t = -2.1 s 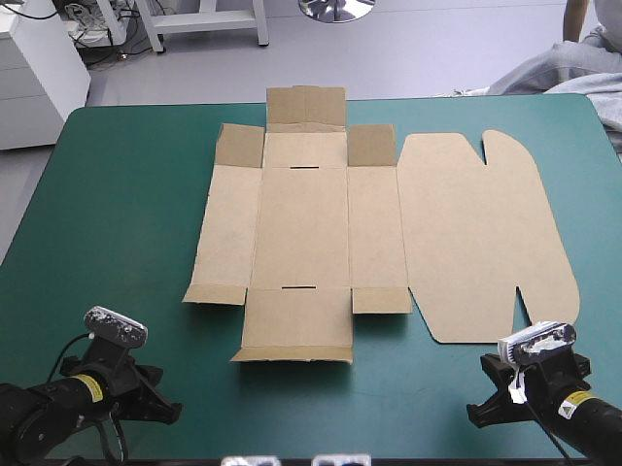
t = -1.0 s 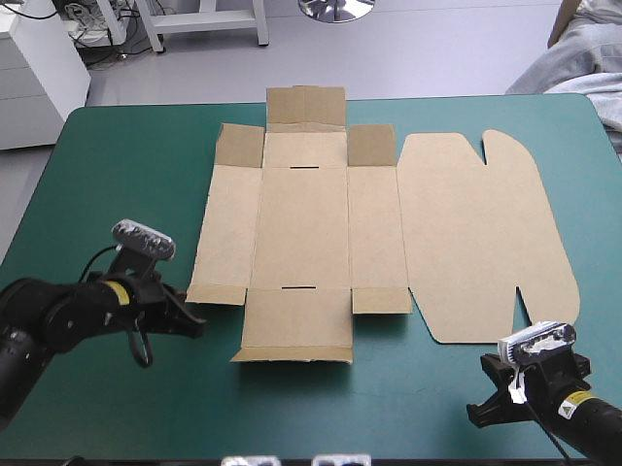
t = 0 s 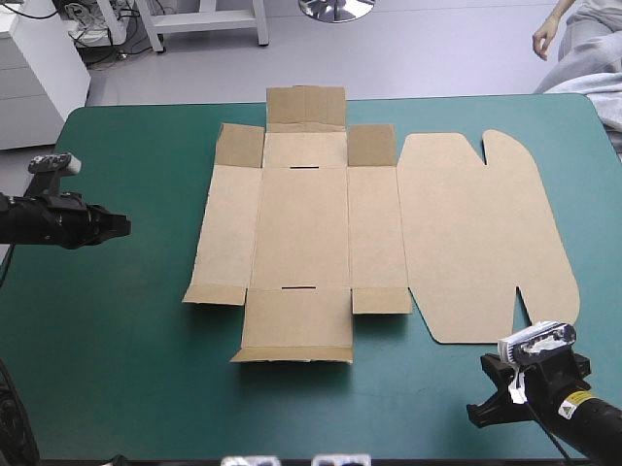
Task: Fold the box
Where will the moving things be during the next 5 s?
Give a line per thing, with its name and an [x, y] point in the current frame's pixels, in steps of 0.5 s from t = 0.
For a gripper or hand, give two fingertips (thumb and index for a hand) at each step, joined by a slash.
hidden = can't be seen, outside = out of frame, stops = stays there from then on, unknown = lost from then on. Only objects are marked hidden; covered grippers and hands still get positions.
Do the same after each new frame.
brown cardboard box: [378, 233] [378, 233] [378, 233] [380, 233] [383, 232] [388, 224] [388, 213] [360, 288] [371, 297] [353, 311] [339, 316]
left gripper: [128, 222]/[128, 230] [164, 230]/[159, 241] [200, 239]/[189, 251] [222, 244]/[211, 255] [235, 248]/[227, 255] [245, 237]/[241, 241] [251, 180]/[247, 181] [268, 163]/[265, 156] [279, 173]/[276, 165] [270, 187]/[269, 179] [264, 194]/[263, 186]
right gripper: [482, 361]/[487, 356] [482, 361]/[487, 356] [482, 361]/[487, 356] [482, 361]/[487, 356] [482, 361]/[487, 356] [482, 361]/[487, 356] [482, 361]/[487, 356] [482, 360]/[487, 355] [484, 346]/[489, 341] [487, 294]/[492, 288] [471, 197]/[475, 191]
human hand: [543, 52]/[545, 61] [564, 48]/[562, 57] [585, 43]/[579, 52] [588, 42]/[582, 53] [580, 45]/[576, 56] [572, 47]/[570, 59] stops

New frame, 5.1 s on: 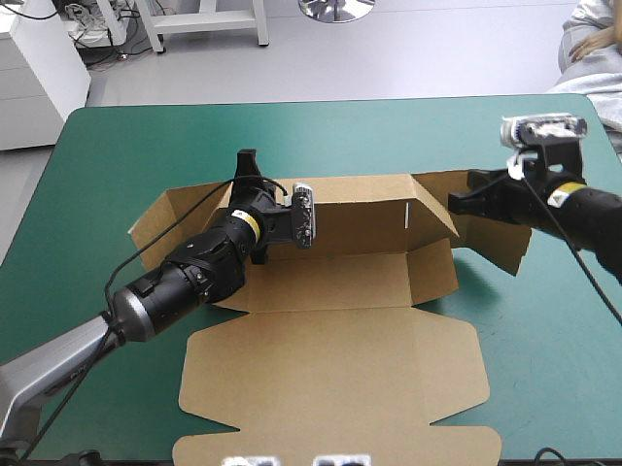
brown cardboard box: [337, 317] [336, 315] [331, 315] [326, 315] [312, 314] [293, 310] [284, 308] stops
left gripper: [263, 195]/[262, 187] [259, 191]/[258, 184] [259, 191]/[258, 183] [259, 191]/[258, 183] [258, 191]/[257, 183] [252, 186]/[251, 179] [248, 183]/[247, 176] [248, 182]/[247, 175] [252, 180]/[251, 172] [256, 181]/[255, 173] [258, 182]/[257, 174]
right gripper: [467, 180]/[471, 174] [440, 138]/[443, 134] [435, 153]/[438, 150] [430, 170]/[433, 167] [426, 191]/[429, 188] [426, 202]/[429, 198] [422, 204]/[425, 201] [409, 226]/[411, 221] [393, 252]/[395, 247] [377, 260]/[380, 256] [363, 263]/[366, 259]

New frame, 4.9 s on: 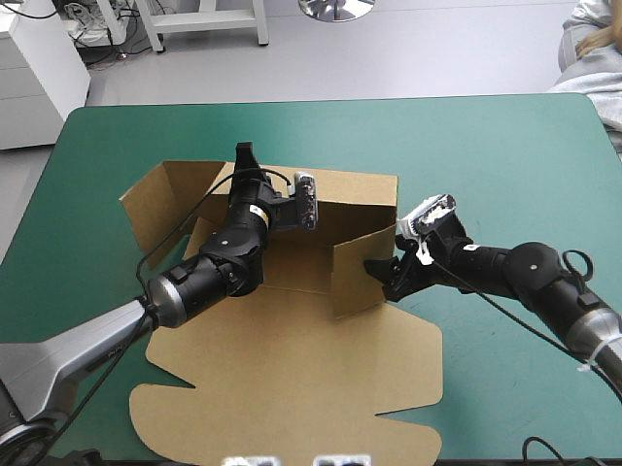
brown cardboard box: [281, 311] [281, 310] [286, 312] [307, 326] [333, 326] [345, 323] [346, 321] [355, 320] [368, 314] [365, 300] [357, 280]
left gripper: [259, 182]/[258, 174] [255, 182]/[254, 174] [253, 183]/[252, 174] [282, 202]/[282, 165] [295, 224]/[301, 178] [270, 225]/[274, 187] [198, 192]/[190, 169] [109, 197]/[104, 185] [92, 195]/[89, 190] stops
right gripper: [364, 266]/[367, 262] [359, 250]/[362, 246] [377, 241]/[384, 237] [376, 234]/[384, 230] [393, 225]/[400, 222] [403, 219]/[409, 217] [405, 218]/[412, 215] [420, 217]/[427, 215] [439, 213]/[447, 211] [429, 196]/[437, 195] [416, 175]/[424, 174]

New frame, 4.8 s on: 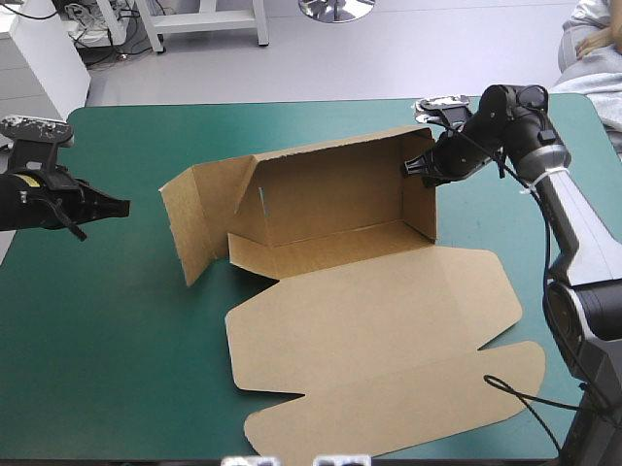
brown cardboard box: [358, 284] [357, 272] [350, 257] [350, 257] [351, 259] [349, 254] [360, 254] [379, 259] [398, 264] [377, 249] [358, 233]
left gripper: [91, 192]/[89, 187] [92, 192]/[90, 187] [95, 190]/[93, 185] [95, 190]/[93, 185] [95, 190]/[93, 185] [95, 190]/[93, 185] [90, 198]/[88, 193] [83, 210]/[80, 205] [75, 223]/[72, 218] [114, 217]/[112, 212] [170, 209]/[169, 203]
right gripper: [421, 177]/[429, 176] [406, 172]/[414, 171] [400, 166]/[409, 165] [394, 163]/[405, 161] [396, 170]/[405, 168] [403, 162]/[410, 160] [428, 157]/[436, 155] [463, 157]/[471, 155] [498, 158]/[507, 155] [484, 142]/[493, 140] [466, 127]/[475, 124]

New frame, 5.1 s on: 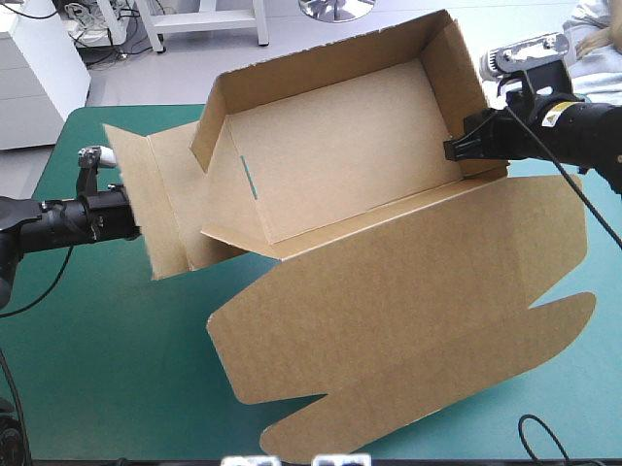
brown cardboard box: [359, 231] [361, 231] [361, 221] [357, 216] [371, 223] [377, 233] [367, 230] [367, 231] [369, 230] [375, 229] [381, 228]
left gripper: [185, 207]/[184, 201] [206, 184]/[205, 179] [214, 167]/[213, 162] [225, 160]/[224, 154] [226, 158]/[225, 151] [225, 158]/[223, 149] [199, 149]/[197, 140] [108, 162]/[105, 154] [81, 192]/[78, 186] [170, 191]/[168, 184] [236, 184]/[235, 178]
right gripper: [465, 125]/[473, 122] [456, 125]/[464, 122] [454, 119]/[463, 116] [455, 116]/[464, 113] [459, 119]/[468, 116] [458, 124]/[467, 121] stops

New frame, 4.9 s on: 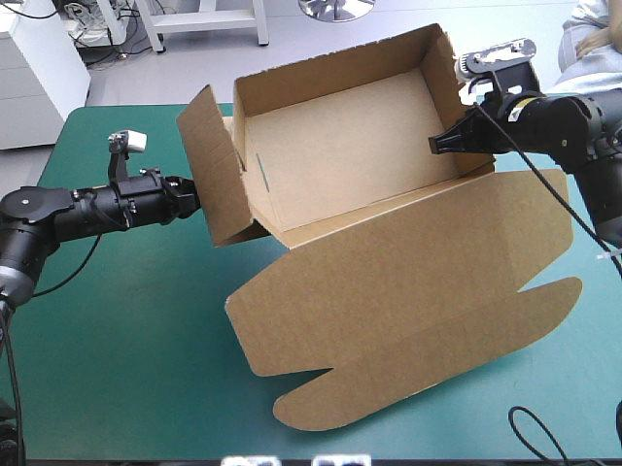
brown cardboard box: [380, 228] [383, 228] [379, 224] [366, 221] [353, 217] [339, 214] [326, 222] [315, 234] [317, 280] [331, 306] [338, 314]
left gripper: [235, 189]/[234, 183] [237, 168]/[236, 162] [244, 168]/[242, 159] [246, 159]/[243, 150] [247, 151]/[244, 142] [248, 142]/[244, 134] [236, 139]/[223, 136] [224, 138]/[209, 139] [234, 177]/[224, 177] [248, 207]/[239, 207] [256, 222]/[241, 223]
right gripper: [462, 126]/[470, 123] [460, 125]/[469, 122] [457, 123]/[466, 120] [442, 123]/[451, 120] [427, 123]/[436, 120] [413, 123]/[421, 120] [405, 128]/[413, 126] [400, 138]/[409, 136] [396, 180]/[404, 179] [399, 202]/[408, 201] [399, 211]/[414, 209]

